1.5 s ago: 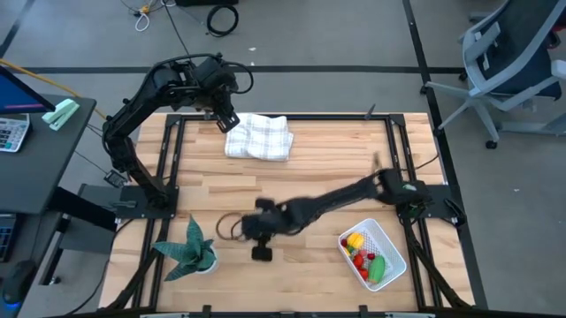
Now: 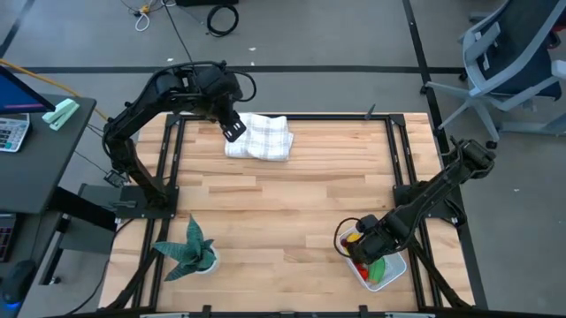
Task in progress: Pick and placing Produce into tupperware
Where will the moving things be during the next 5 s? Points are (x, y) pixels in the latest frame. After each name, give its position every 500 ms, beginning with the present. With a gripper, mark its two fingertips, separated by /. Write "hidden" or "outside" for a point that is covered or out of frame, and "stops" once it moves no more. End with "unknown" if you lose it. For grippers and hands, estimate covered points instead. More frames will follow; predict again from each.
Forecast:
robot's left gripper: (233, 112)/(239, 120) (231, 112)/(237, 121) (146, 101)/(151, 110) (137, 123)/(139, 130) (199, 124)/(199, 130) (207, 132)/(207, 137) (212, 137)/(214, 141) (217, 154)/(221, 158) stops
robot's right gripper: (369, 254)/(374, 252) (357, 258)/(369, 254) (384, 152)/(388, 140) (394, 155)/(392, 141) (388, 176)/(383, 163) (373, 187)/(368, 175) (361, 184)/(359, 173) (355, 186)/(354, 177) stops

